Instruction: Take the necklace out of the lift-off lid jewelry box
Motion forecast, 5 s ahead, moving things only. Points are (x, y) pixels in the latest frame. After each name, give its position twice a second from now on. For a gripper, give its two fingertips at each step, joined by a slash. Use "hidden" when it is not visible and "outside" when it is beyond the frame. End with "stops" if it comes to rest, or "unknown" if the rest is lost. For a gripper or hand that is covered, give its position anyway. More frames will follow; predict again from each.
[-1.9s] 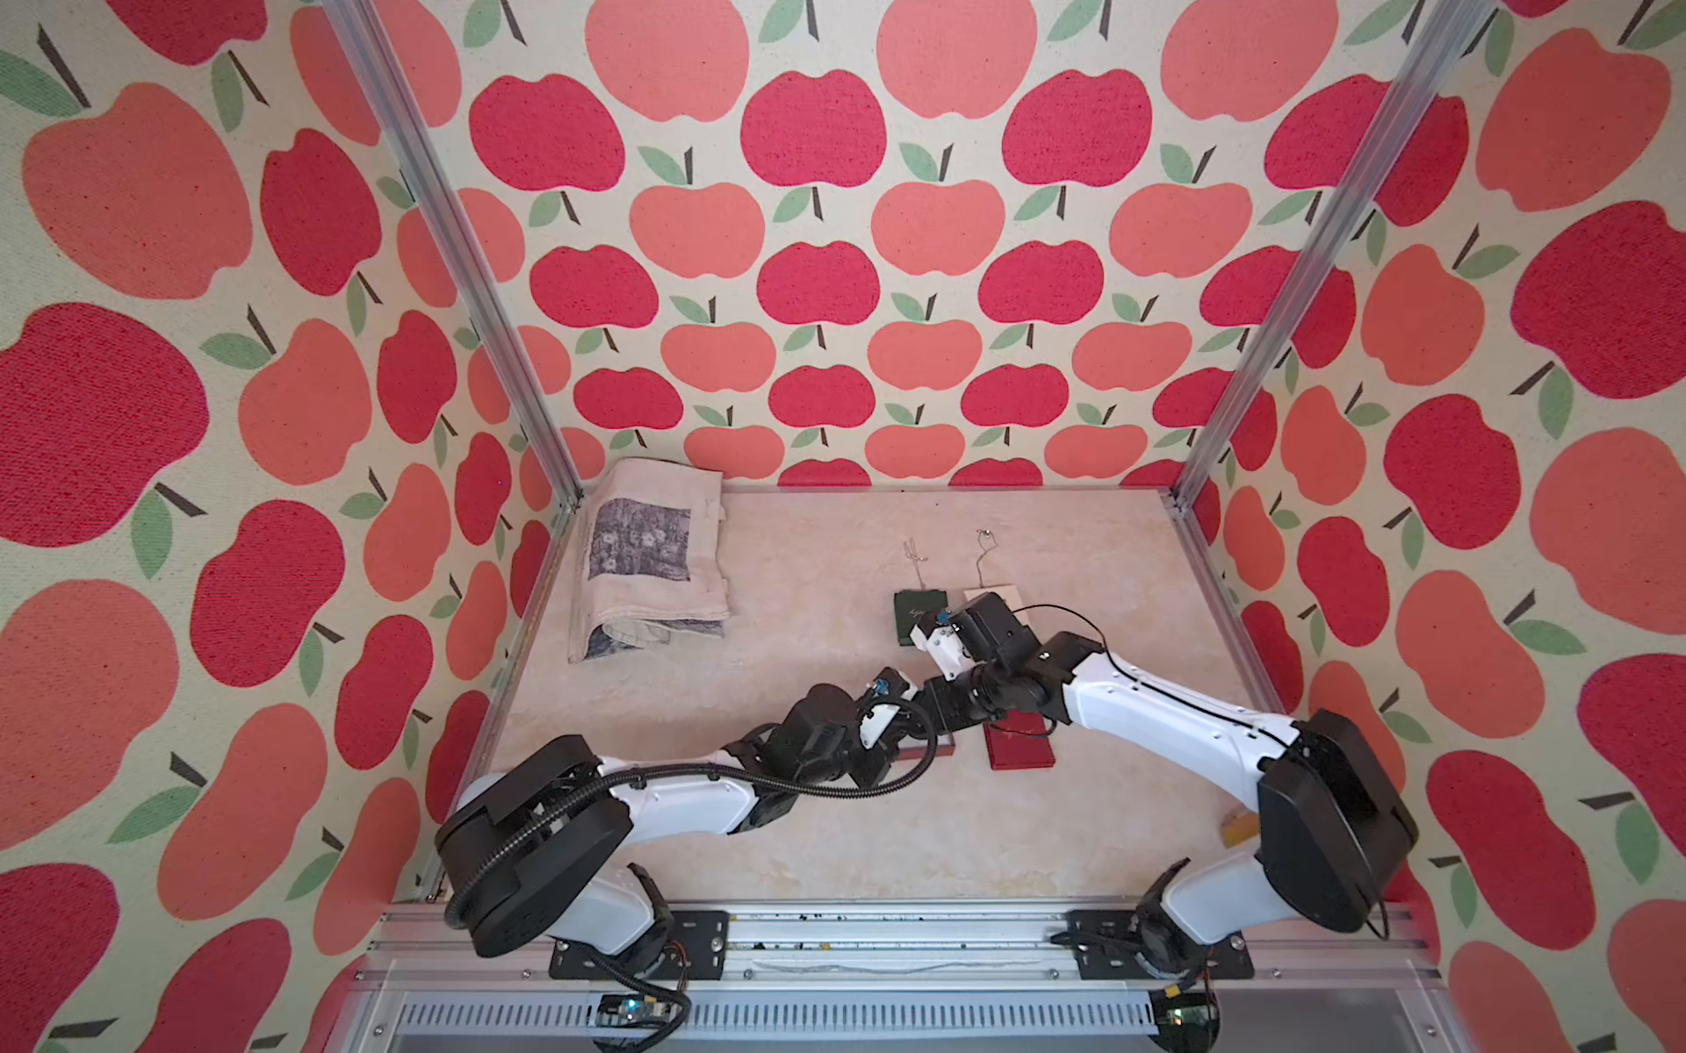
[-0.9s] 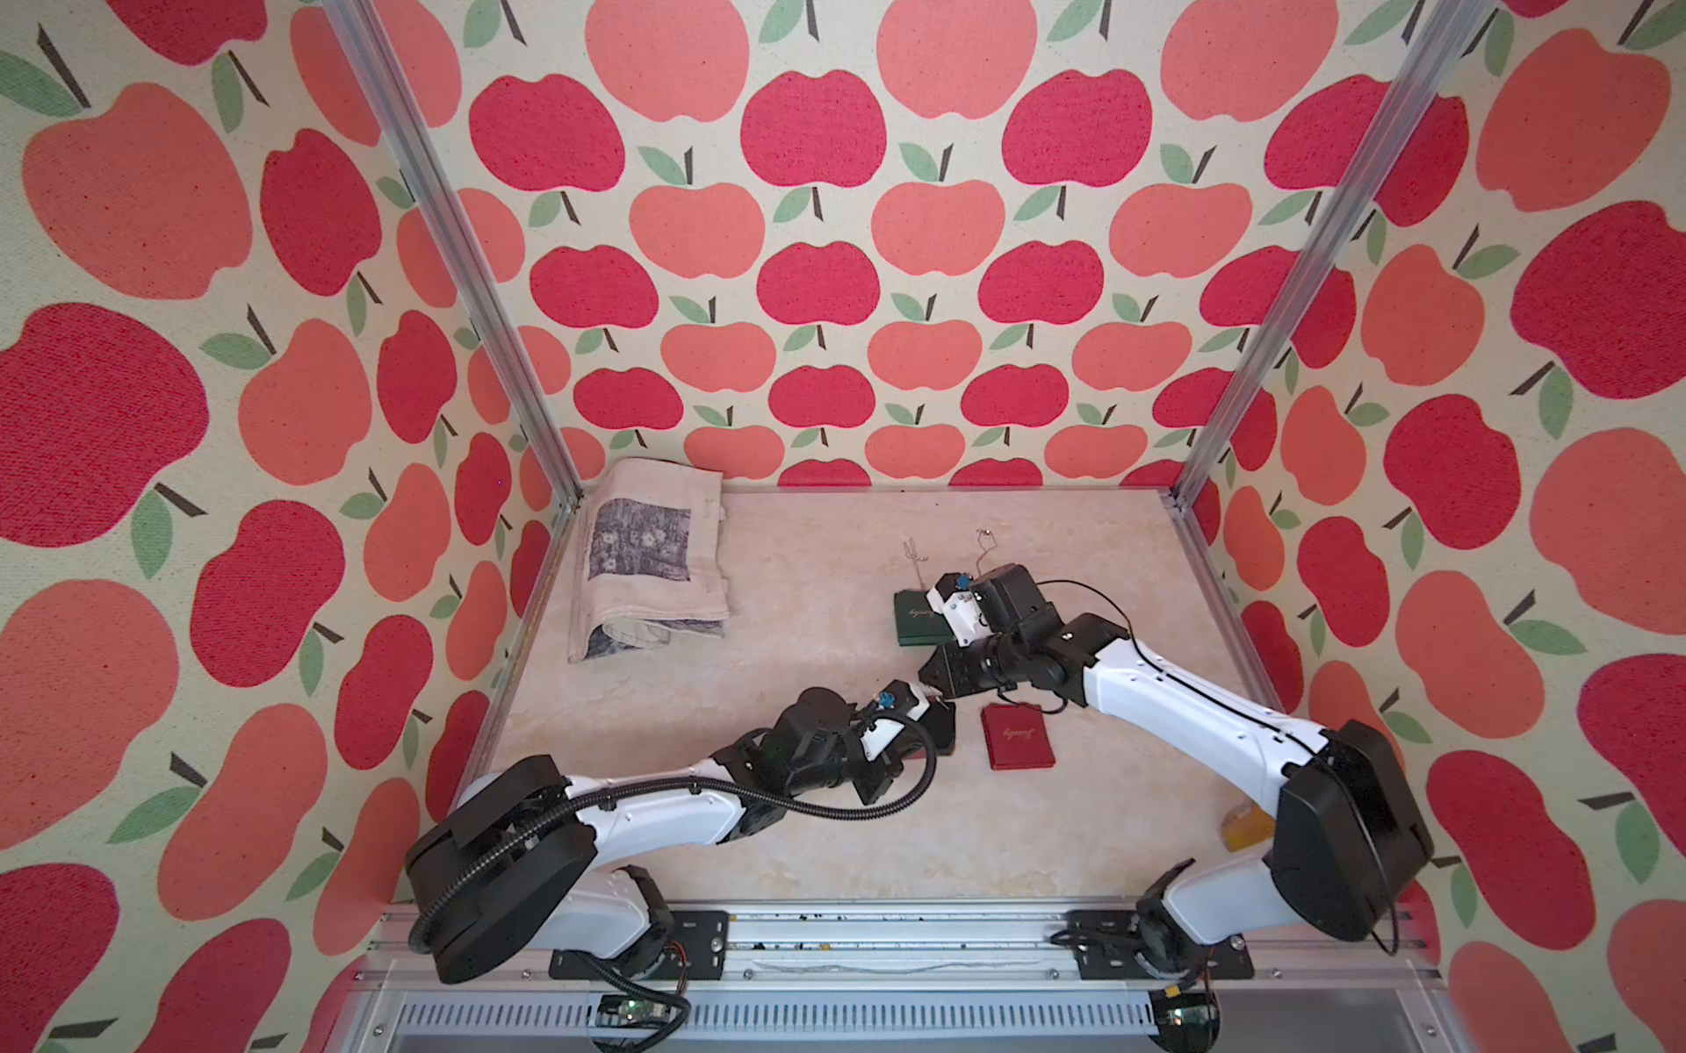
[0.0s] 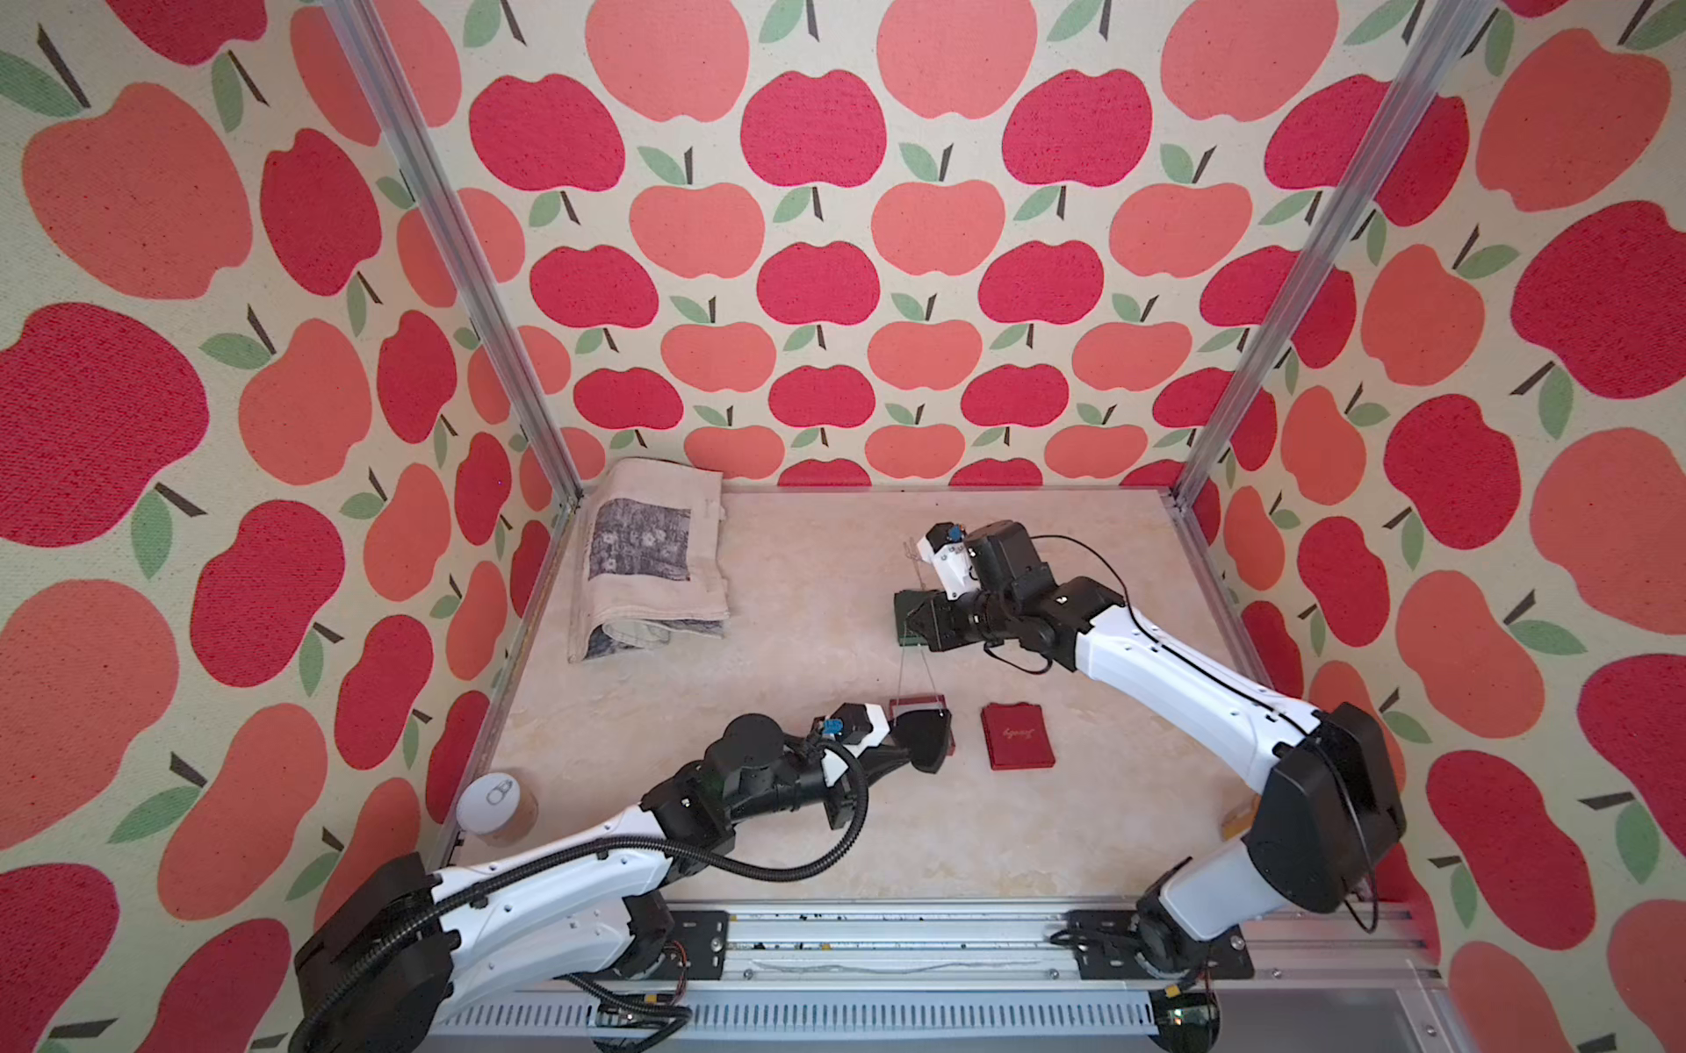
thin chain necklace: (911, 677) (877, 645) (880, 624) (872, 598) (843, 574) stops
black foam insert: (922, 740) (906, 745) (840, 687) (793, 679) (785, 684) (788, 690) (799, 697) (821, 701) (852, 703) (901, 705) (933, 697)
robot's left gripper: (908, 754)/(909, 756) (891, 760)/(893, 763) (833, 709)/(834, 711) (788, 700)/(791, 701) (779, 707)/(781, 708) (780, 713)/(783, 714) (790, 720)/(792, 721) (805, 732)/(807, 733) (841, 721)/(843, 723) (888, 722)/(889, 724) (912, 708)/(913, 710)
robot's right gripper: (907, 622)/(914, 621) (898, 604)/(904, 603) (879, 569)/(886, 568) (858, 552)/(864, 551) (843, 537)/(848, 536) (847, 529)/(854, 529) (846, 526)/(854, 528) (843, 531)/(855, 534) (885, 568)/(901, 568) (922, 667)/(945, 668) (917, 695)/(942, 695)

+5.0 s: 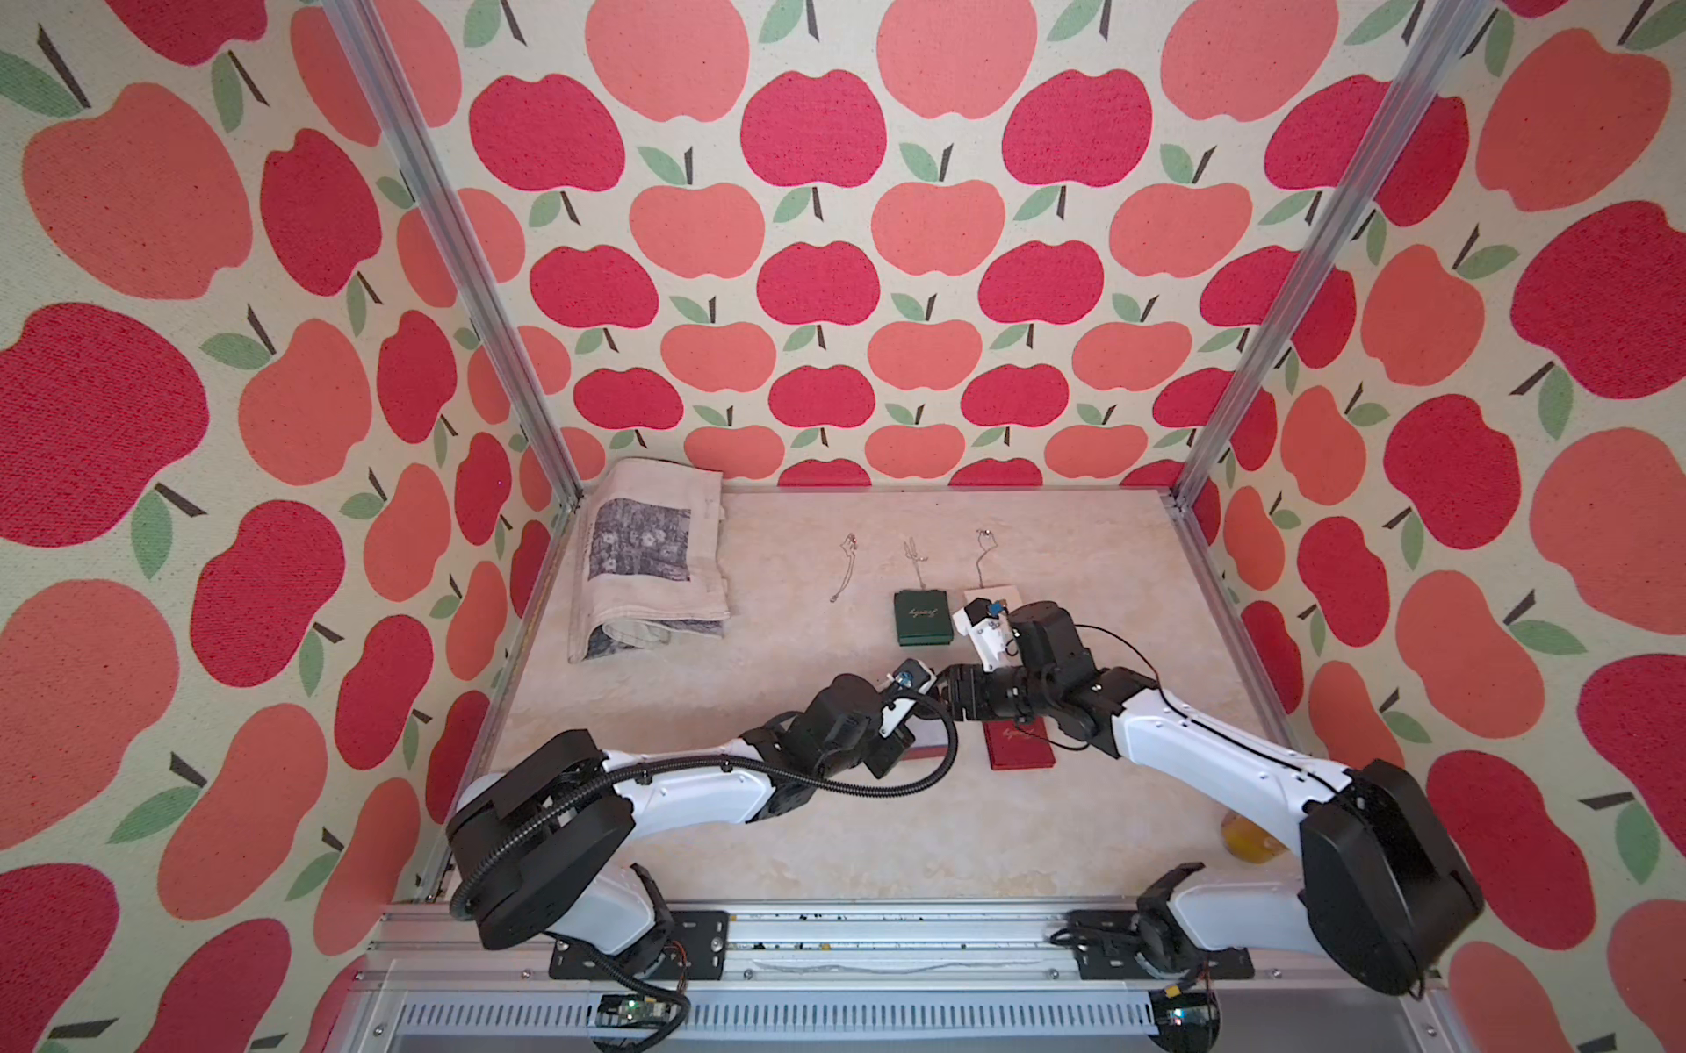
robot's left gripper: (911, 709)/(912, 711) (918, 708)/(920, 710) (902, 702)/(918, 723) (886, 707)/(887, 709) (882, 730)/(884, 731) (891, 732)/(892, 733) (894, 733)/(896, 734) (901, 723)/(902, 724) stops
robot's right gripper: (917, 694)/(942, 694) (919, 692)/(934, 693) (921, 697)/(929, 697) (925, 710)/(932, 711) (929, 711)/(936, 713) (928, 707)/(935, 708) (920, 718)/(927, 719) (919, 722)/(926, 723) (912, 729)/(920, 730) (913, 716)/(932, 718) (923, 723)/(939, 724)

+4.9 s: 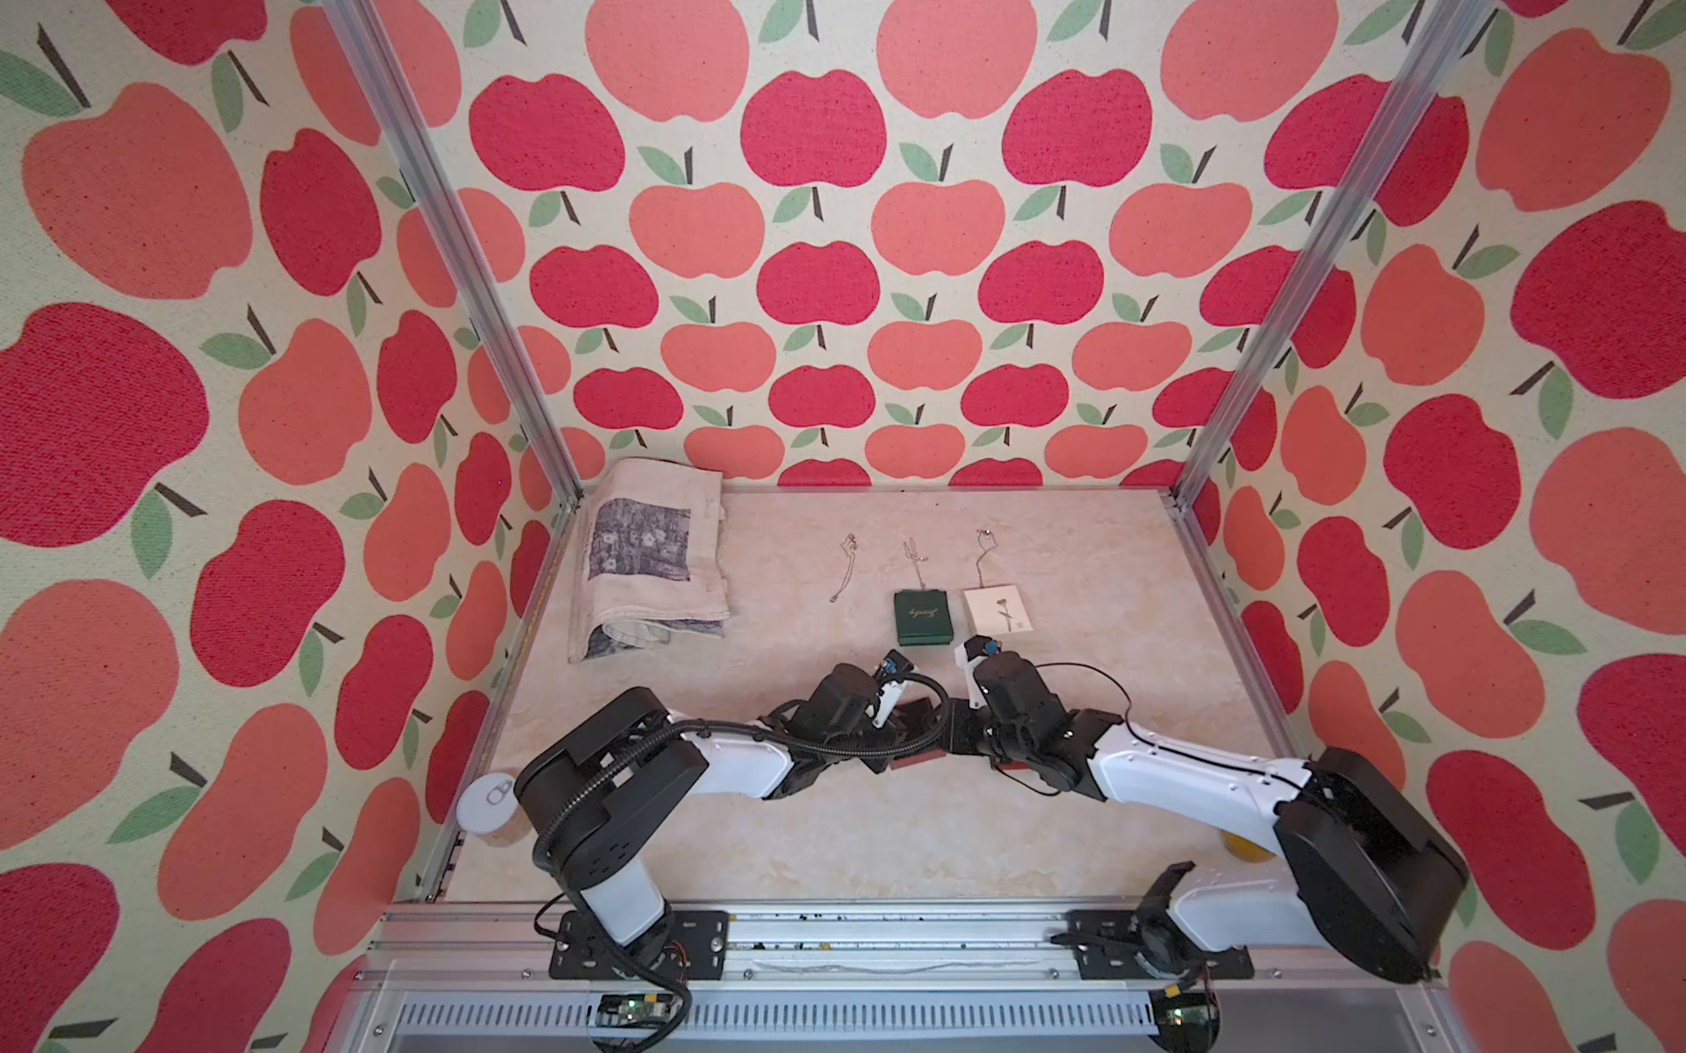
robot's left gripper: (904, 719)/(905, 721) (904, 719)/(905, 721) (904, 720)/(905, 721) (904, 721)/(905, 722) (896, 721)/(897, 722) (883, 713)/(884, 714) (874, 715)/(876, 716) (870, 721)/(871, 722) (873, 727)/(874, 728) (866, 702)/(890, 723) (851, 712)/(881, 743)
robot's right gripper: (923, 721)/(940, 723) (917, 724)/(928, 725) (911, 730)/(919, 731) (909, 715)/(918, 716) (907, 730)/(915, 731) (902, 730)/(911, 730) (902, 729)/(911, 729) (912, 729)/(924, 730) (937, 733)/(953, 734) (979, 720)/(1020, 720) (989, 740)/(1055, 736)

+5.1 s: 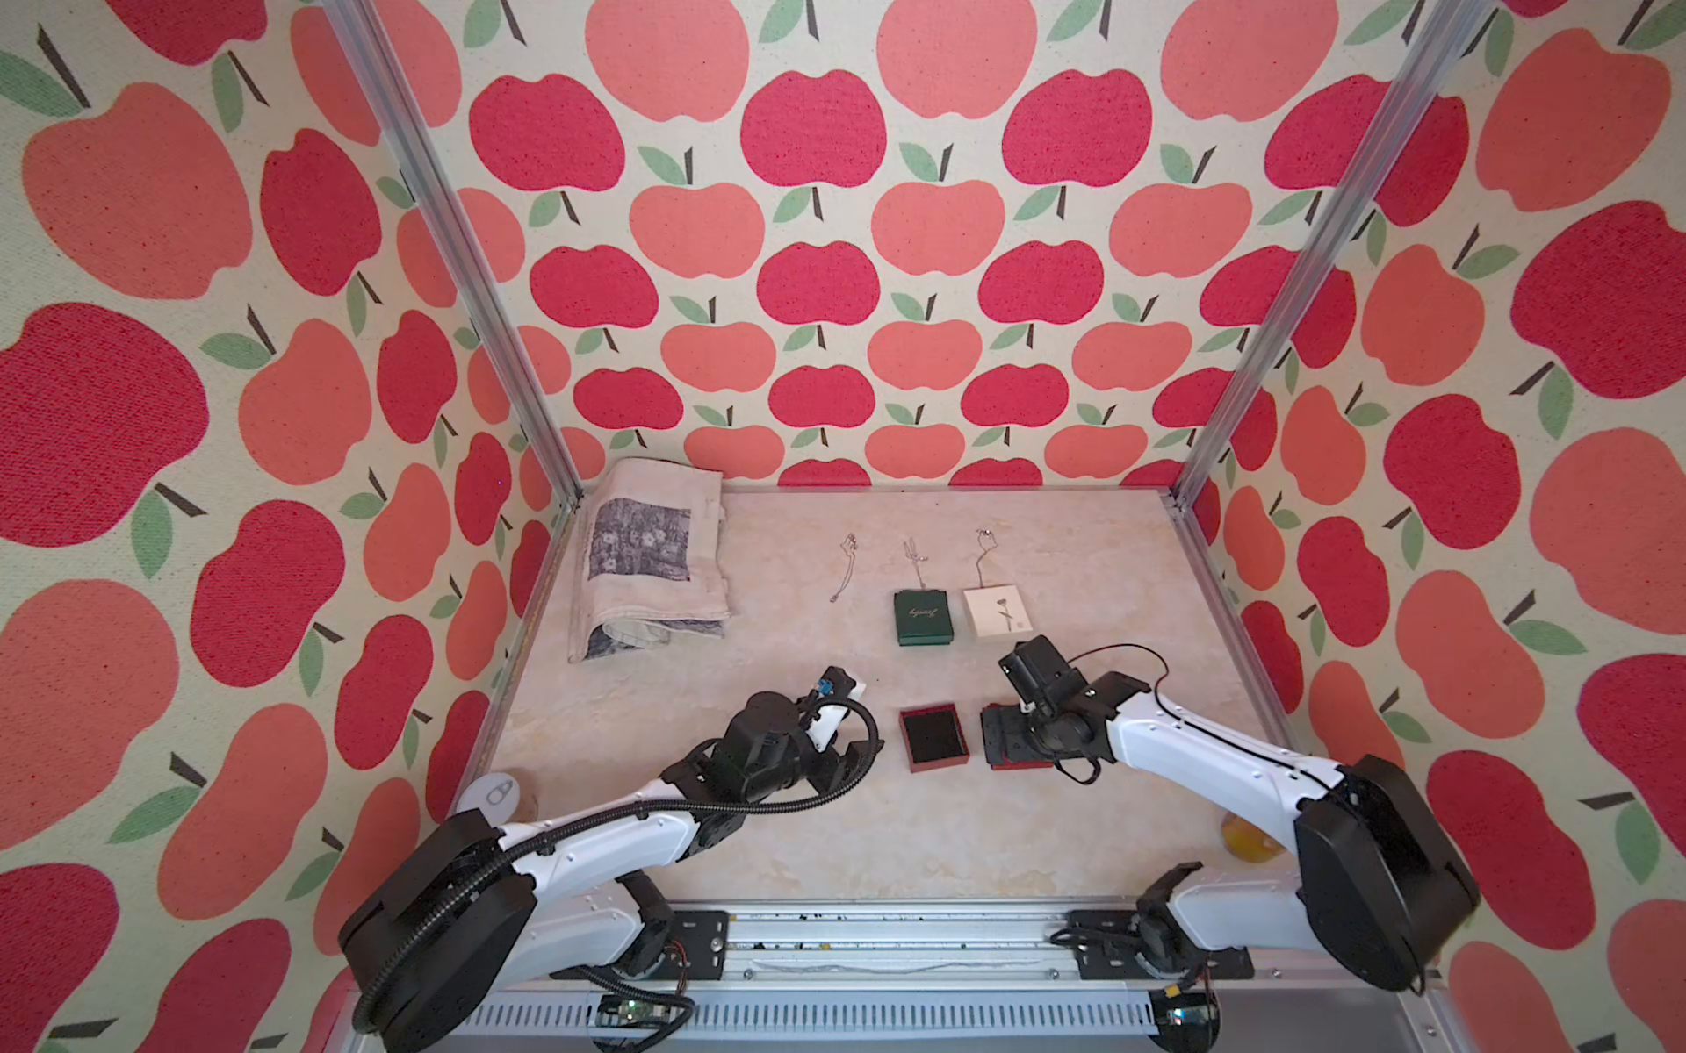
red jewelry box lid: (1017, 734) (1017, 734) (1017, 734) (1006, 725) (980, 716) (948, 724) stops
robot's left gripper: (850, 712)/(881, 744) (846, 719)/(878, 752) (846, 719)/(878, 753) (849, 728)/(880, 761) (860, 727)/(889, 760) (873, 720)/(900, 752) (879, 722)/(904, 752) (886, 729)/(908, 758) stops
robot's right gripper: (988, 741)/(1053, 738) (991, 737)/(1053, 734) (990, 735)/(1046, 732) (985, 720)/(1039, 716) (954, 718)/(1005, 711) (922, 727)/(972, 717) stops

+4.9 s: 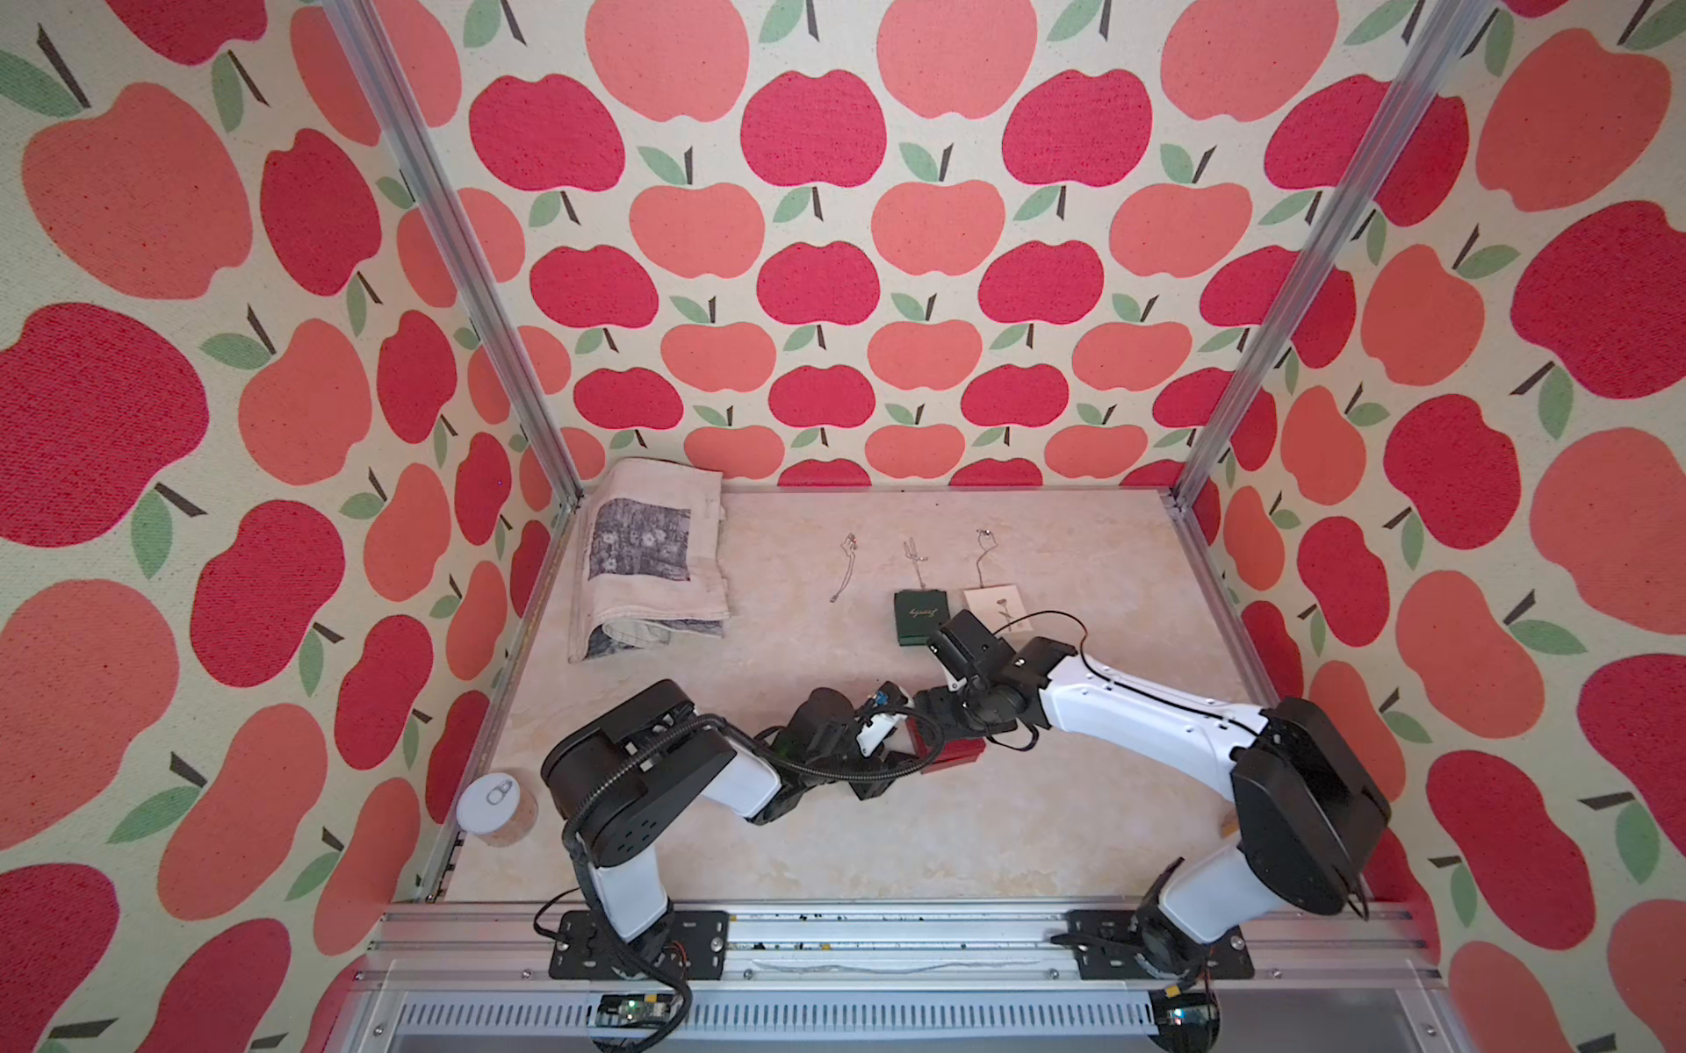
red jewelry box base: (943, 737) (946, 740) (946, 742) (946, 742) (936, 735) (918, 715) (908, 706) (895, 696) (880, 676) (865, 651) (850, 625)
red jewelry box lid: (946, 727) (948, 732) (946, 737) (946, 737) (936, 730) (918, 710) (908, 701) (895, 691) (880, 671) (865, 646) (850, 620)
robot's left gripper: (895, 733)/(916, 761) (896, 734)/(917, 762) (896, 734)/(917, 762) (897, 733)/(918, 761) (883, 728)/(906, 757) (854, 717)/(882, 746) (808, 700)/(844, 725) (795, 705)/(833, 729) stops
robot's right gripper: (918, 727)/(969, 719) (920, 731)/(971, 723) (919, 740)/(968, 726) (917, 743)/(966, 729) (909, 735)/(958, 724) (890, 714)/(939, 705) (877, 702)/(926, 692) (876, 703)/(926, 693) (851, 674)/(901, 666) (831, 637)/(881, 634) (823, 617)/(872, 619)

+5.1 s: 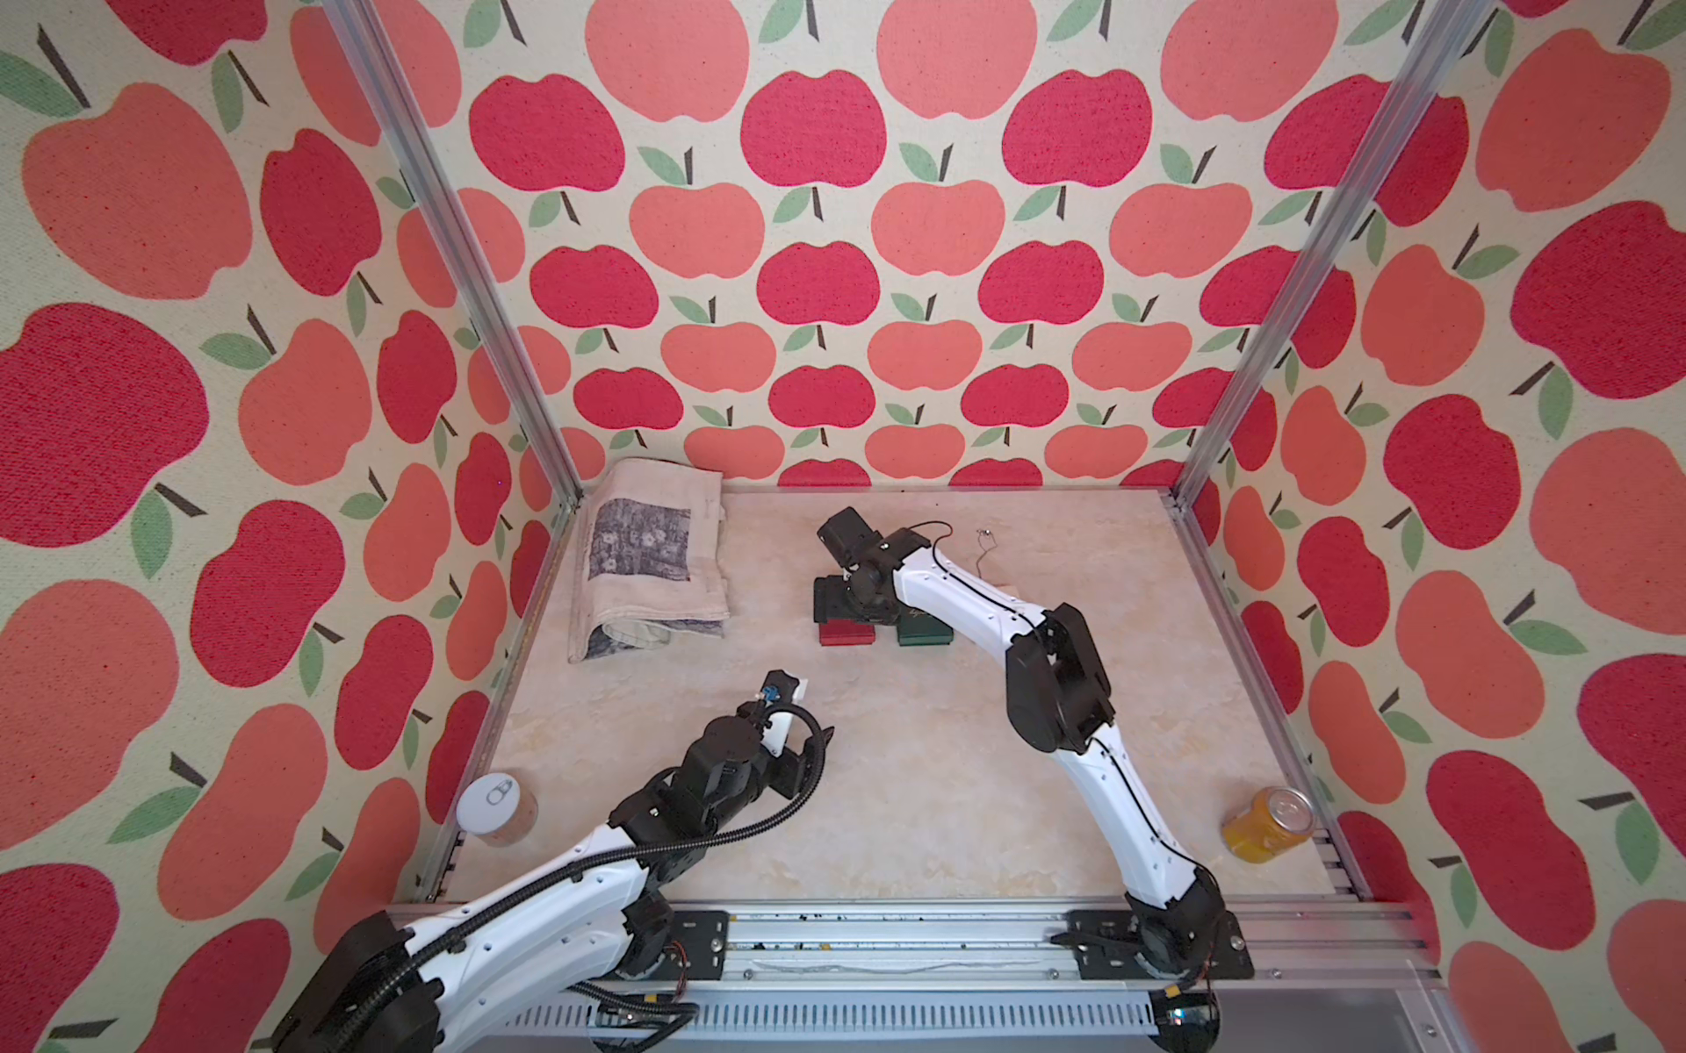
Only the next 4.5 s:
robot's left gripper: (788, 705)/(831, 730) (790, 690)/(838, 718) (791, 668)/(846, 701) (807, 591)/(866, 626) (688, 598)/(756, 603) (595, 657)/(664, 639) (596, 670)/(663, 655) (614, 646)/(677, 636) (630, 641)/(691, 636) (636, 642)/(696, 639)
robot's right gripper: (819, 614)/(869, 616) (816, 606)/(873, 605) (865, 590)/(926, 573) (1025, 616)/(1095, 610) (1090, 611)/(1161, 622) (1105, 624)/(1169, 634) (1095, 614)/(1157, 622) (1091, 617)/(1153, 623) (1086, 615)/(1147, 617) (1065, 636)/(1122, 630)

